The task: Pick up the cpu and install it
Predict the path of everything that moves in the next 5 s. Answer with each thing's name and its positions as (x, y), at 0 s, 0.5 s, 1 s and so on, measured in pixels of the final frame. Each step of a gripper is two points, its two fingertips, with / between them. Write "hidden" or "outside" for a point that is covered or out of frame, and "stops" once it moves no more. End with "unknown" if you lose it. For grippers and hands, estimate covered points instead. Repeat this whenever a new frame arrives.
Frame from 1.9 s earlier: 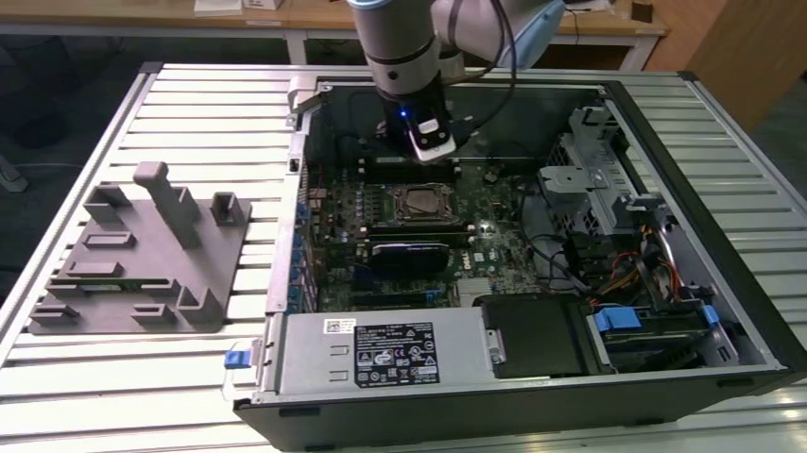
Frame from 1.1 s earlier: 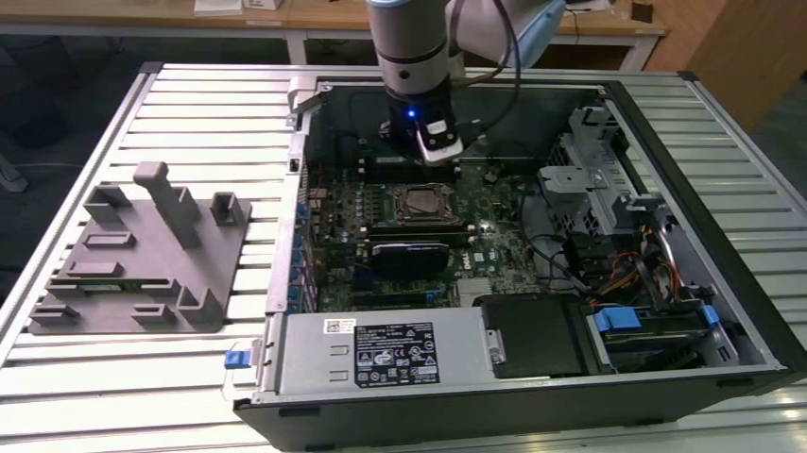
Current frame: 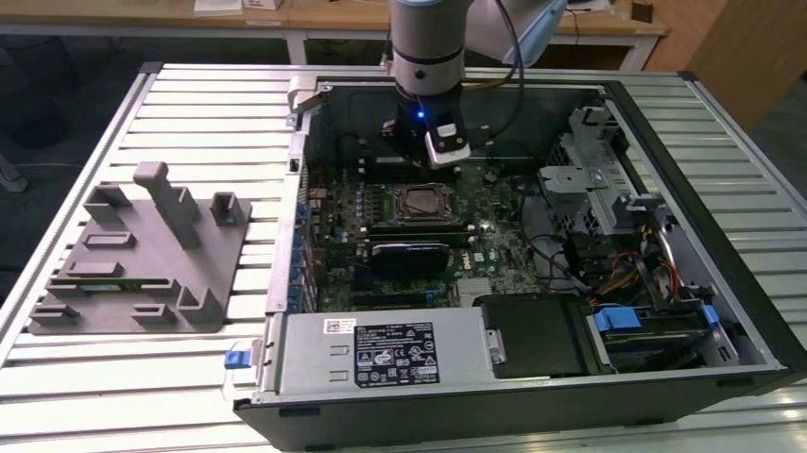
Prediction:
gripper: (427, 175)/(426, 175) (426, 177)/(426, 177) (426, 179)/(425, 179) (426, 184)/(426, 184) (426, 189)/(426, 188) stops

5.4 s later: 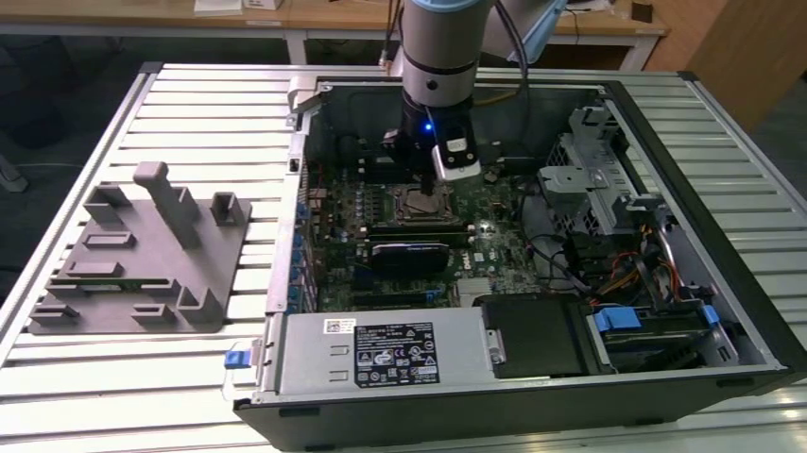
gripper: (426, 190)/(426, 189) (427, 184)/(427, 184) (427, 184)/(427, 184) (428, 185)/(427, 185) (428, 189)/(428, 189) (429, 193)/(429, 193) (430, 197)/(430, 197) (432, 202)/(431, 201) (433, 206)/(432, 206) stops

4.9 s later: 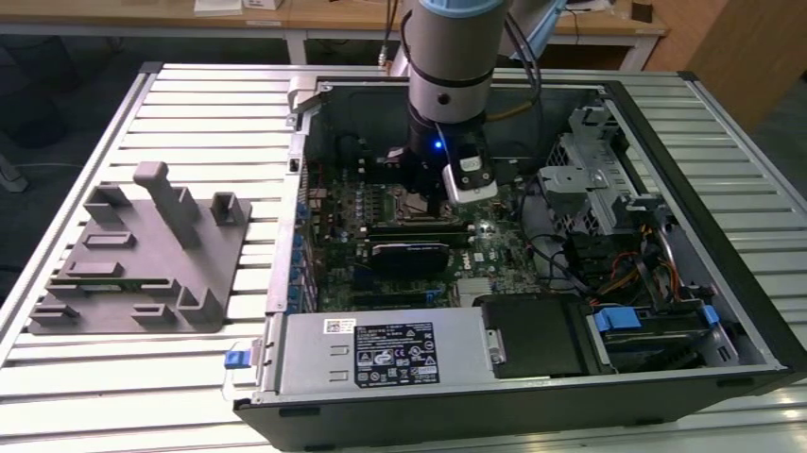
gripper: (433, 212)/(432, 211) (431, 212)/(431, 212) (430, 212)/(430, 212) (428, 213)/(427, 213) (422, 213)/(422, 213) (416, 214)/(415, 214) (414, 214)/(413, 214) (410, 216)/(409, 216) stops

